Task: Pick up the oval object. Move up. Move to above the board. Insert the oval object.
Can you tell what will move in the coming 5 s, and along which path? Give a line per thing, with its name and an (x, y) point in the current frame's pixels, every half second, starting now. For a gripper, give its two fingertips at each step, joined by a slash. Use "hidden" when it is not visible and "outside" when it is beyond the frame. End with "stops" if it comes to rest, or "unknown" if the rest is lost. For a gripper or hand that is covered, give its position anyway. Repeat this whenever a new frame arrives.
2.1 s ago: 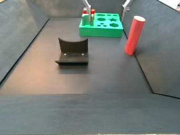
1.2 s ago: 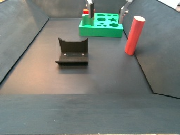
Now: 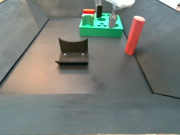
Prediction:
red oval peg: (135, 35) (135, 35) (135, 35) (135, 35) (135, 35) (135, 35) (134, 35) (133, 34) (134, 33) (135, 26) (135, 19)
gripper: (99, 18)/(111, 27) (111, 18)/(120, 26) (119, 21)/(126, 29) (121, 24)/(129, 33) (126, 24)/(136, 32) (129, 22)/(139, 29) (132, 26)/(137, 29) (131, 25)/(135, 28) (132, 24)/(137, 27) (133, 17)/(138, 19) (133, 8)/(137, 10)

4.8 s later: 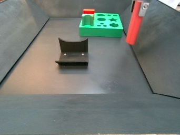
red oval peg: (136, 22) (134, 15) (134, 10) hidden hidden hidden hidden hidden hidden (101, 1) (101, 2)
gripper: (134, 12)/(139, 15) (132, 2)/(137, 4) outside outside outside outside outside outside outside outside outside

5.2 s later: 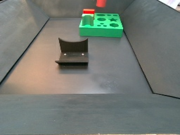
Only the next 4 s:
red oval peg: (102, 3) (103, 5) (103, 5) (103, 5) (103, 6) (103, 7) (104, 7) stops
green board with shaped holes: (101, 25) (101, 25) (101, 25) (101, 25) (101, 25) (101, 25) (102, 26) (105, 26) (106, 26)
green arch peg: (88, 20) (88, 20) (88, 20) (88, 20) (88, 20) (88, 20) (89, 20) (91, 21) (93, 22)

